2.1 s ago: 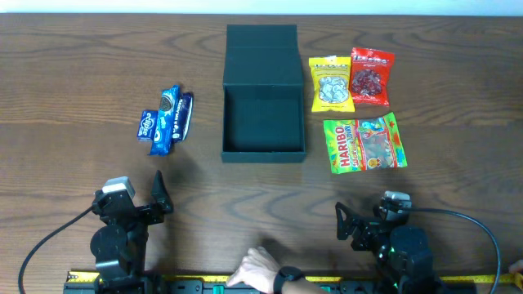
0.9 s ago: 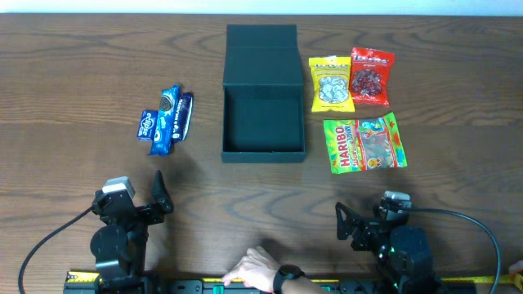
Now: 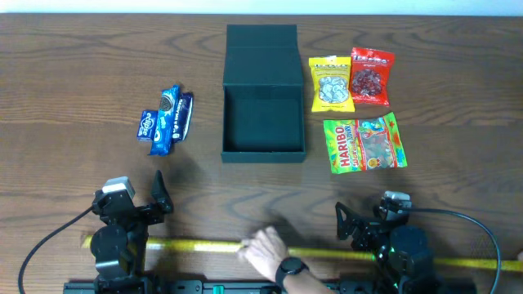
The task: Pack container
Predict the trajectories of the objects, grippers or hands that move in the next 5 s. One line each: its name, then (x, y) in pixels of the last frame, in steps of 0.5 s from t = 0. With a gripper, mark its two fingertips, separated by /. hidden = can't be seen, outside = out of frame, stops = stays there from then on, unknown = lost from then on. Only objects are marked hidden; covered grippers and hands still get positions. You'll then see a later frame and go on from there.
yellow tape measure: (302, 253) (371, 230) hidden hidden hidden hidden hidden hidden hidden hidden hidden
right gripper: (338, 203)/(377, 207) (338, 203)/(377, 207) (338, 203)/(377, 207) (338, 203)/(377, 207) (338, 203)/(377, 207) (338, 203)/(377, 207) (338, 203)/(377, 207) (332, 195)/(370, 197) (326, 181)/(364, 182) (329, 154)/(368, 150) (346, 144)/(361, 142)

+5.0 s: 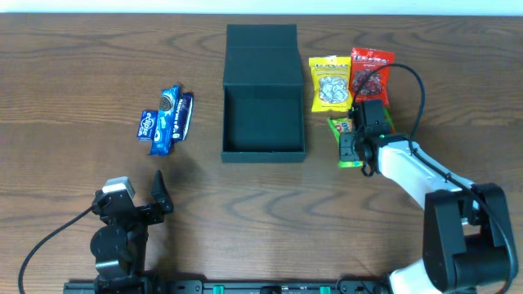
green Haribo bag: (364, 140) (362, 146) (280, 104) (268, 116) (255, 128) stops
left gripper: (114, 177)/(159, 171) (114, 177)/(159, 171) (114, 177)/(159, 171) (114, 177)/(159, 171) (114, 177)/(159, 171) (114, 177)/(159, 171) (114, 177)/(159, 171) (114, 177)/(159, 171) (114, 177)/(159, 171) (114, 177)/(159, 171) (130, 174)/(170, 172)
right gripper: (346, 144)/(361, 142) (345, 149)/(358, 147) (289, 131)/(297, 120) (274, 136)/(281, 125) (258, 140)/(265, 129) (261, 139)/(269, 127) (257, 142)/(265, 131) (247, 138)/(256, 127) (246, 136)/(256, 122) (270, 140)/(279, 124) (300, 157)/(309, 141)

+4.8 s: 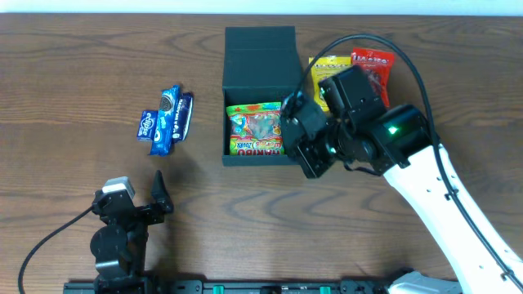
blue Oreo pack: (165, 120) (165, 120) (165, 120) (165, 120) (165, 120) (165, 121) (164, 121) (164, 116) (208, 91) (269, 117) (292, 127)
left gripper: (114, 177)/(159, 171) (154, 168)/(188, 175) (134, 141)/(173, 143) (138, 102)/(173, 103) (145, 96)/(174, 97) (151, 99)/(175, 101) (156, 102)/(175, 104) (158, 96)/(172, 97) (199, 67)/(214, 67) (259, 90)/(275, 91) (261, 89)/(283, 90)
right gripper: (298, 158)/(306, 142) (303, 156)/(312, 139) (308, 129)/(315, 114) (317, 116)/(326, 104) (318, 115)/(328, 104) (318, 116)/(328, 104) (318, 117)/(328, 105) (330, 113)/(341, 103) (382, 105)/(392, 96) (397, 108)/(409, 98) (388, 102)/(402, 93)

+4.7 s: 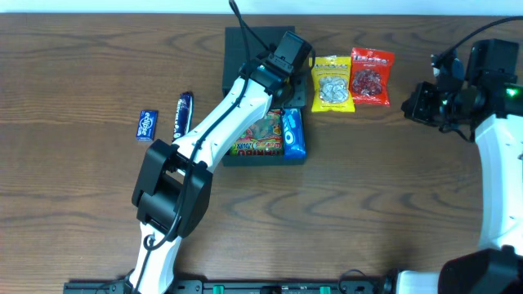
yellow candy bag: (332, 84) (332, 84) (332, 84) (332, 85) (332, 87) (325, 91) (293, 99) (260, 108) (255, 115) stops
left gripper: (283, 100)/(299, 101) (247, 82)/(272, 83) (211, 64)/(246, 65) (189, 55)/(229, 55) (188, 58)/(228, 58) (179, 60)/(221, 60) (145, 60)/(188, 60) (110, 60)/(155, 60) (103, 60)/(148, 60) stops
right gripper: (404, 109)/(415, 98) (377, 97)/(393, 90) (350, 86)/(370, 82) (333, 80)/(354, 79) (329, 86)/(347, 84) (320, 92)/(334, 89) (292, 100)/(301, 93) (263, 109)/(267, 97) (263, 108)/(267, 90) (299, 94)/(317, 85) (335, 81)/(363, 80)

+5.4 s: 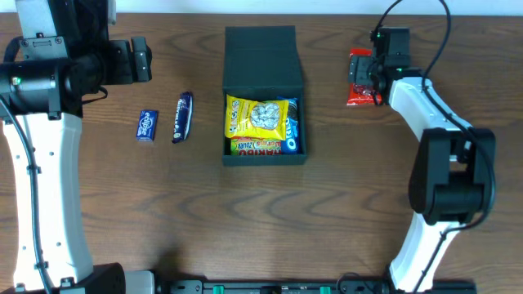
red candy bag: (370, 76) (369, 75) (347, 66) (292, 101) (267, 126) (256, 135) stops
left gripper: (103, 61)/(148, 60) (103, 61)/(148, 60) (103, 61)/(148, 60) (103, 61)/(148, 60) (103, 61)/(148, 60) (103, 61)/(148, 60) (103, 61)/(148, 60) (103, 61)/(148, 60) (103, 61)/(148, 60) (103, 61)/(148, 60) (118, 76)/(159, 76)
right gripper: (352, 73)/(382, 73) (358, 81)/(373, 81) (343, 76)/(356, 74) (294, 109)/(302, 100) (269, 131)/(274, 121) (261, 141)/(266, 130) (258, 136)/(265, 126) (259, 129)/(266, 119) (259, 130)/(266, 119) (257, 145)/(265, 135) (283, 118)/(289, 108)

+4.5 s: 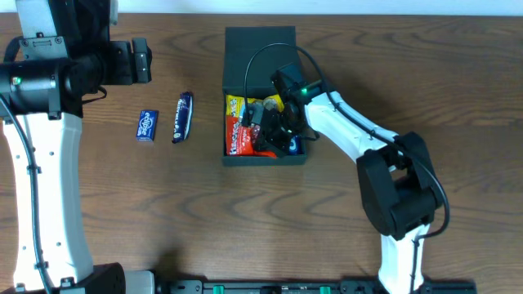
dark blue Dairy Milk bar: (182, 117) (182, 117) (182, 117) (182, 117) (182, 117) (182, 117) (181, 116) (245, 91) (286, 109) (293, 119) (293, 123)
left gripper: (103, 61)/(148, 60) (119, 77)/(160, 77) (136, 93)/(172, 93) (155, 96)/(183, 96) (173, 98)/(197, 100) (177, 101)/(190, 103) (177, 100)/(187, 100) (238, 74)/(249, 75) (279, 91)/(290, 92) (277, 95)/(291, 96) (220, 70)/(238, 72)
right gripper: (257, 146)/(265, 136) (285, 116)/(291, 106) (313, 86)/(318, 77) (324, 76)/(328, 68) (324, 76)/(328, 68) (324, 76)/(328, 68) (345, 72)/(349, 64) (385, 76)/(388, 68) (405, 79)/(409, 71) stops

